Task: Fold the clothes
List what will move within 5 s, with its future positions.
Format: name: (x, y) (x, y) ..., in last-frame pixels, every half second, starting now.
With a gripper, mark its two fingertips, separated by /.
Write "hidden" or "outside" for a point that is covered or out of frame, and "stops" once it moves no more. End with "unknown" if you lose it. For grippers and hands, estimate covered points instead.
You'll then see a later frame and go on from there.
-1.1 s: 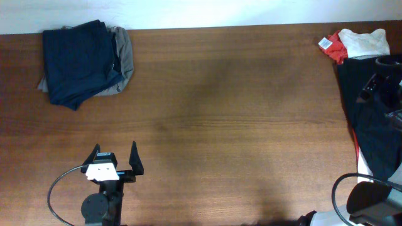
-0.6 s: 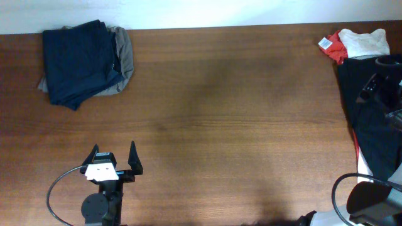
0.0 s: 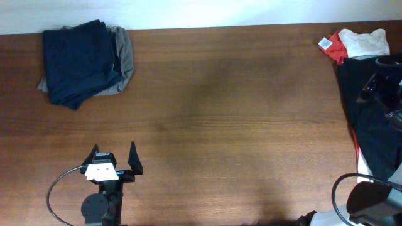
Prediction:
right gripper: (359, 101)/(386, 116) (351, 124)/(379, 135) (344, 148)/(372, 154) (323, 152)/(354, 155) (302, 156)/(336, 157) (285, 153)/(320, 150) (275, 138)/(309, 132) (278, 137)/(312, 133) stops

